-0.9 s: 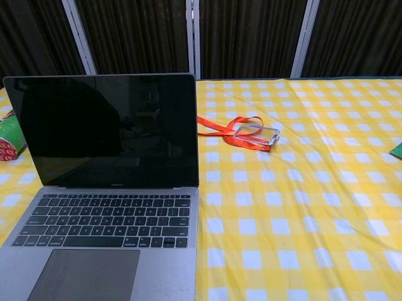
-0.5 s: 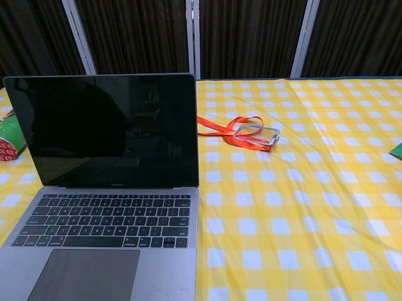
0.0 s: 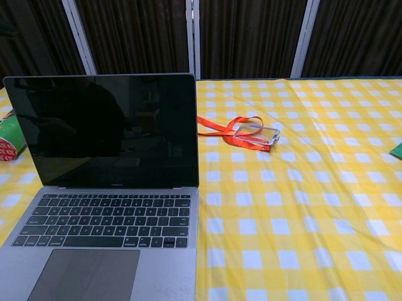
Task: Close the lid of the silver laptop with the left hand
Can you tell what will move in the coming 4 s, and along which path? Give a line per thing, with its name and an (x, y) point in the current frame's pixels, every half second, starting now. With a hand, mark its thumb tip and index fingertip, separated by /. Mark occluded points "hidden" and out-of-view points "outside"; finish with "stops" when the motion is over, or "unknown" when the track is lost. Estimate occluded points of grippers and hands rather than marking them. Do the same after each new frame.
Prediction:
silver laptop: (104, 187) (104, 187) (103, 187) (100, 192) (98, 209) (97, 236) (97, 245) stops
left robot hand: outside (36, 48)/(87, 55) (38, 61)/(84, 79) (13, 64)/(69, 85) (4, 108)/(58, 123) (8, 166)/(70, 183) (26, 213)/(81, 231) (25, 201)/(85, 214) outside

